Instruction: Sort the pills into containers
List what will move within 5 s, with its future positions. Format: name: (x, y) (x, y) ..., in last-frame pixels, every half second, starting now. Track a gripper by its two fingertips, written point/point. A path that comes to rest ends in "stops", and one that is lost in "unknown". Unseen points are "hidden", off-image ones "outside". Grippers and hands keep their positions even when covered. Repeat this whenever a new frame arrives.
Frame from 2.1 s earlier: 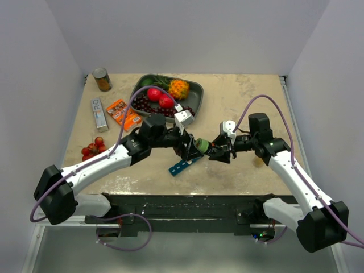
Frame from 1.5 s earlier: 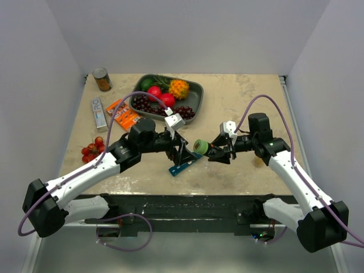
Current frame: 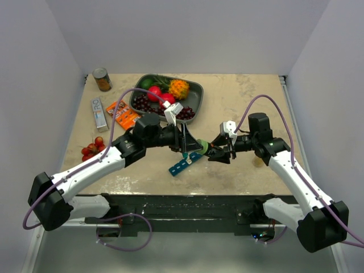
robot's left gripper: (195, 145)/(202, 147) (198, 145)/(204, 147) (199, 144)/(206, 148) (200, 146)/(202, 156) (196, 139)/(200, 159) (182, 130)/(192, 146) (185, 145)/(198, 144) (194, 147)/(204, 146) (198, 146)/(205, 149) (201, 142)/(203, 156) (195, 135)/(200, 154)

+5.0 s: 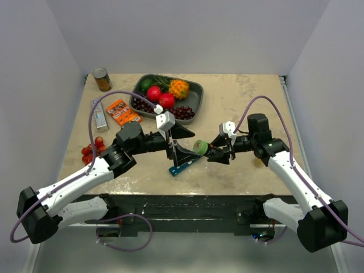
robot's left gripper: (195, 135)/(200, 154) (195, 140)/(208, 142) (195, 146)/(208, 148) (197, 147)/(207, 150) (199, 145)/(207, 148) (203, 145)/(203, 158) (201, 133)/(202, 156) (192, 137)/(202, 145) (196, 146)/(210, 150) (199, 147)/(207, 152) (203, 142)/(203, 155)

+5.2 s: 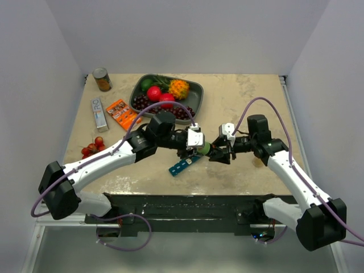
dark pill bottle with green cap: (208, 150) (188, 146) (161, 142) (133, 139) (129, 139) (129, 139) hidden (129, 139) stops
robot's left gripper: (203, 142)/(203, 155) (192, 149)/(193, 161) (155, 140)/(164, 147) (122, 138)/(133, 138) (120, 138)/(132, 138) (131, 135)/(142, 135) (167, 140)/(169, 140) (180, 147)/(181, 147) (185, 149)/(186, 149) (187, 157)/(187, 157) (190, 156)/(190, 156)
robot's right gripper: (208, 158)/(208, 147) (208, 164)/(208, 143) (210, 162)/(210, 141) (210, 161)/(211, 140) (210, 159)/(212, 138) (214, 167)/(209, 147) (203, 160)/(195, 145) (202, 159)/(196, 149) stops

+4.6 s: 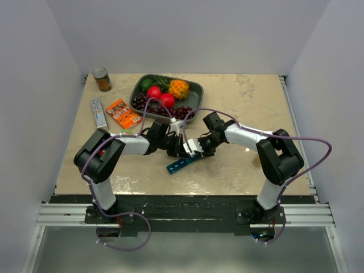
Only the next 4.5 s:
robot's left gripper: (189, 158)/(189, 158) (189, 155)/(189, 155) (188, 159)/(188, 159) (187, 166)/(187, 166) (182, 154)/(182, 154) (178, 149)/(178, 149) (186, 155)/(186, 155) (187, 156)/(187, 156) (187, 155)/(187, 155) (176, 121)/(187, 126)
robot's right gripper: (200, 157)/(197, 150) (200, 157)/(197, 150) (200, 158)/(197, 150) (200, 156)/(197, 148) (202, 161)/(197, 148) (201, 158)/(196, 143) (198, 151)/(198, 151) (198, 153)/(198, 153) (198, 150)/(198, 150) (215, 131)/(221, 112)

